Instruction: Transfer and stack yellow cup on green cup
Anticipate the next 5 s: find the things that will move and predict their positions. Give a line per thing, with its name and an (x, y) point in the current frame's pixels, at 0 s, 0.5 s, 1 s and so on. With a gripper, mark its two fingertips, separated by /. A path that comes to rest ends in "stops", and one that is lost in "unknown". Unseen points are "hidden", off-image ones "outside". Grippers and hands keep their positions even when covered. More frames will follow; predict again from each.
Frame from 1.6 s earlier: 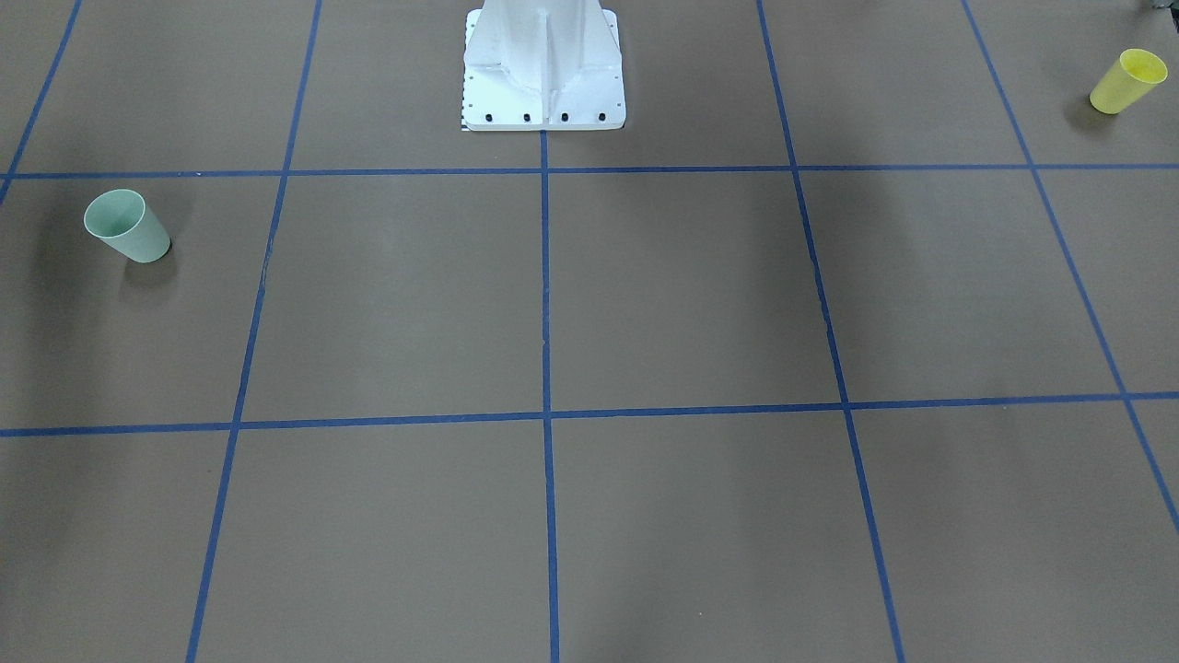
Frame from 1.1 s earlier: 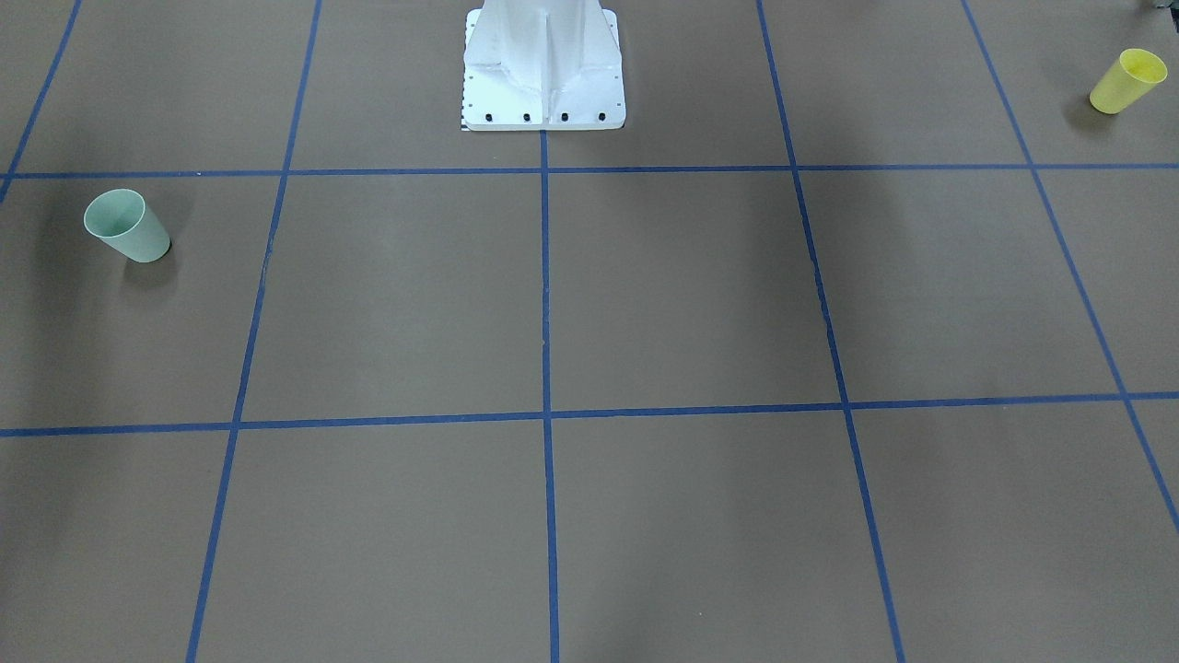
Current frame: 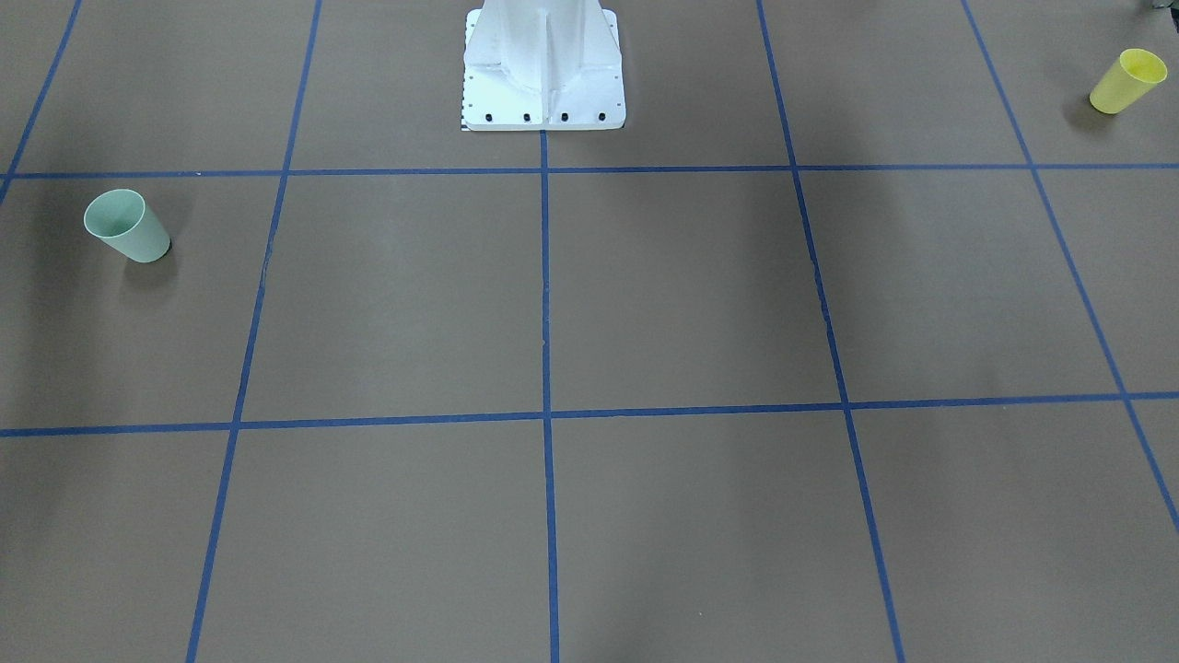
robot's left gripper: outside outside outside/(1166, 188) (1157, 198)/(1110, 234) (1108, 209)/(1083, 263) (1115, 156)/(1119, 213) (1100, 120)/(1130, 167) (1093, 103)/(1128, 143) (1095, 93)/(1131, 130) (1102, 79)/(1141, 113) (1103, 76)/(1143, 109)
robot's right gripper: outside outside outside outside outside (43, 300)/outside (81, 301)/(9, 311) (101, 299)/(29, 309) (105, 296)/(33, 306) (110, 295)/(39, 304) (114, 294)/(43, 304)

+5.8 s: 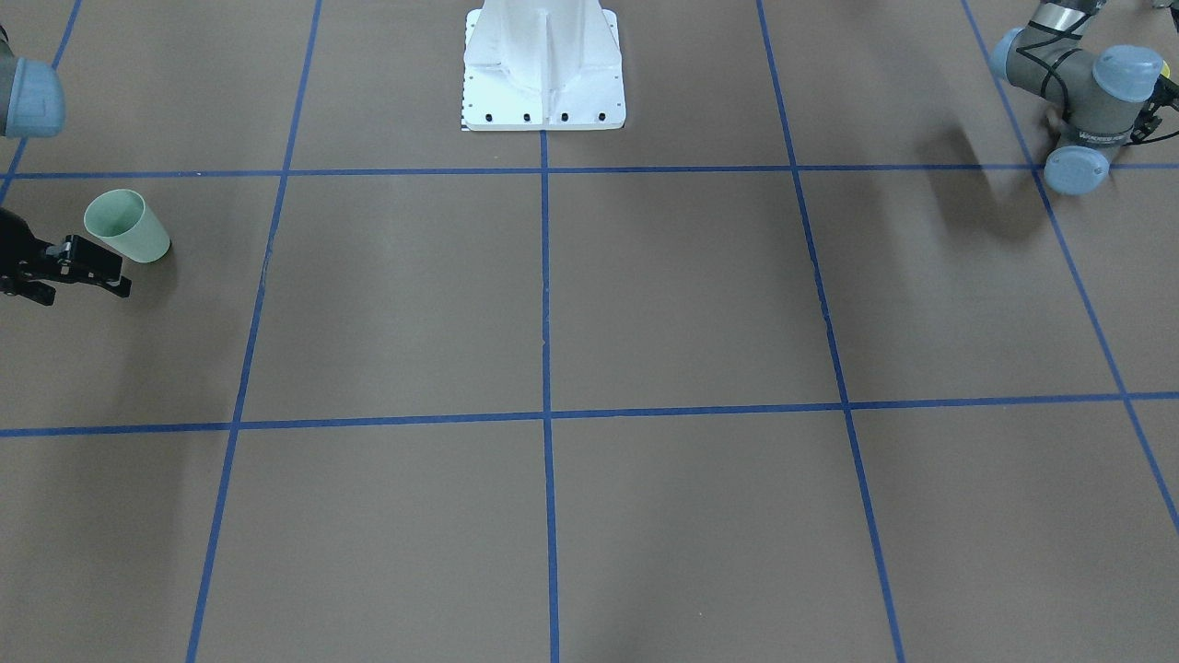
yellow cup: (1129, 81) (1137, 76) (1144, 72) hidden hidden hidden hidden hidden (881, 418) (777, 372) (656, 318)
robot's left gripper: (1103, 73)/(1144, 104) (1104, 71)/(1143, 99) (1127, 62)/(1158, 85) (1171, 61)/outside outside outside outside (1143, 371)/(1112, 396) (938, 440)/(887, 445) (663, 407)/(613, 387) (570, 356)/(539, 321)
robot's right gripper: (126, 290)/(55, 298) (128, 289)/(57, 297) (130, 286)/(59, 295) (131, 286)/(60, 296) (131, 287)/(60, 296) (130, 287)/(59, 296) (127, 294)/(56, 301) (127, 310)/(57, 315) (151, 329)/(79, 334) (240, 335)/(167, 341) (343, 305)/(272, 321)

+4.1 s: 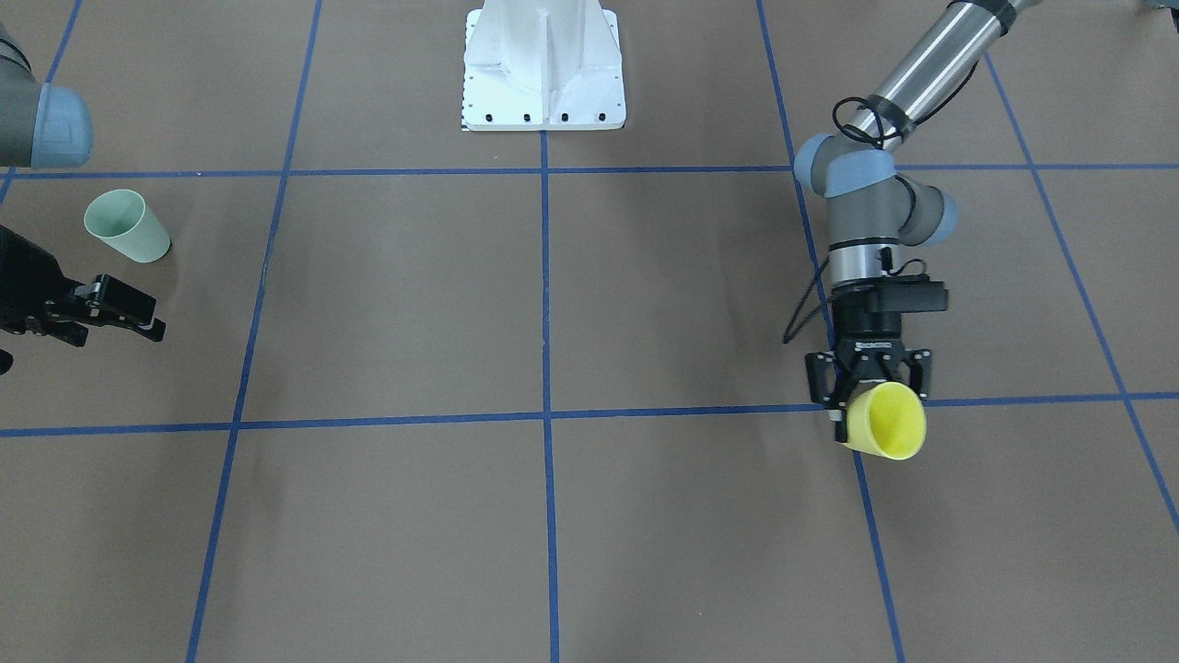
yellow cup: (881, 418) (760, 364) (639, 311) (548, 266) (530, 244) (517, 228) (511, 223) (505, 218) (502, 216) (497, 215) (489, 215)
robot's left gripper: (899, 440)/(846, 442) (634, 400)/(586, 376) (569, 348)/(539, 313) (548, 299)/(524, 259) (533, 279)/(510, 238) (518, 262)/(497, 222) (512, 255)/(491, 215) (511, 255)/(490, 214) stops
robot's right gripper: (159, 333)/(87, 338) (259, 332)/(186, 338) (351, 301)/(281, 319) (411, 271)/(343, 295) (469, 237)/(404, 262) (487, 227)/(429, 248) (493, 219)/(441, 237) (495, 213)/(449, 227) (496, 212)/(453, 225) (494, 211)/(461, 221) (483, 213)/(474, 215)

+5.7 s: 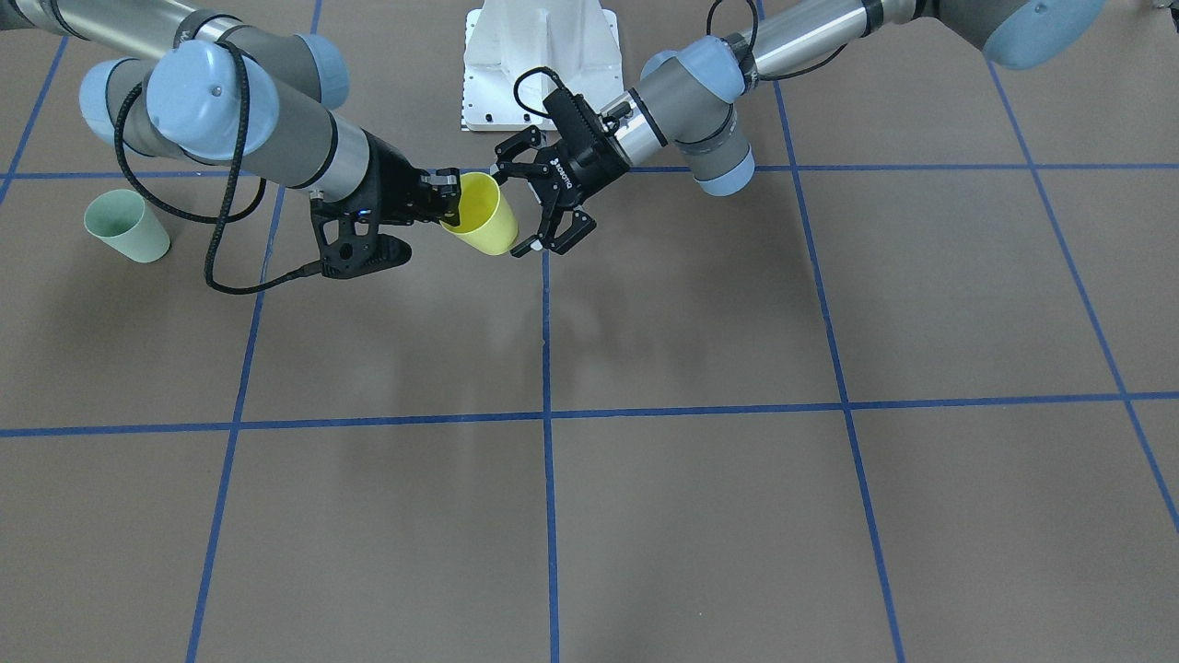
yellow cup: (479, 214) (345, 237) (215, 250) (141, 213) (98, 192) (91, 188) (97, 195) (111, 210) stops
robot's left gripper: (512, 251)/(481, 194) (516, 253)/(483, 198) (535, 272)/(494, 224) (556, 294)/(509, 251) (556, 295)/(510, 253) (557, 295)/(510, 252) (555, 294)/(509, 251) (553, 292)/(507, 248) (560, 297)/(510, 256) (655, 391)/(590, 365) (833, 494)/(754, 482)
robot's right gripper: (456, 218)/(453, 219) (355, 228)/(352, 228) (196, 244)/(193, 243) (111, 200)/(108, 199) (70, 175)/(68, 174) (68, 175)/(66, 174) (66, 171)/(64, 170) (71, 176)/(57, 169) (75, 189)/(27, 165) (62, 266)/(8, 242) (40, 337)/outside

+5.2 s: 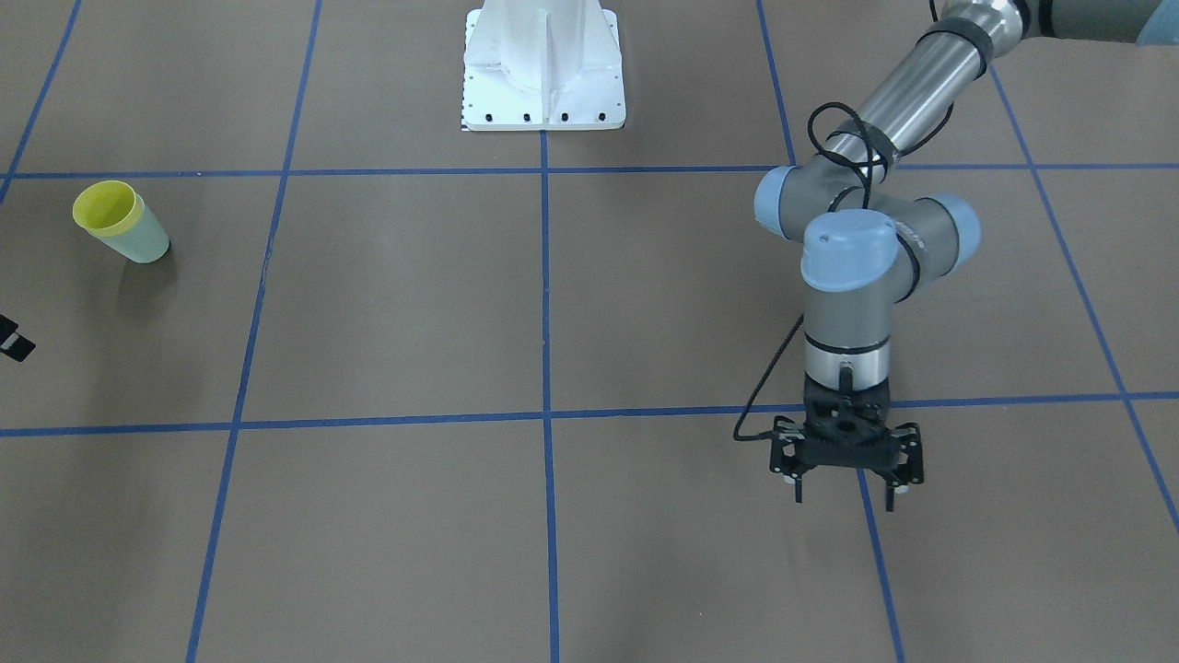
robot's left gripper: (885, 505)/(803, 496) (982, 461)/(902, 457) (1063, 404)/(989, 392) (1171, 396)/(1096, 390) outside outside outside outside outside outside outside
robot's right gripper: (26, 352)/outside outside outside outside outside outside outside outside outside outside outside

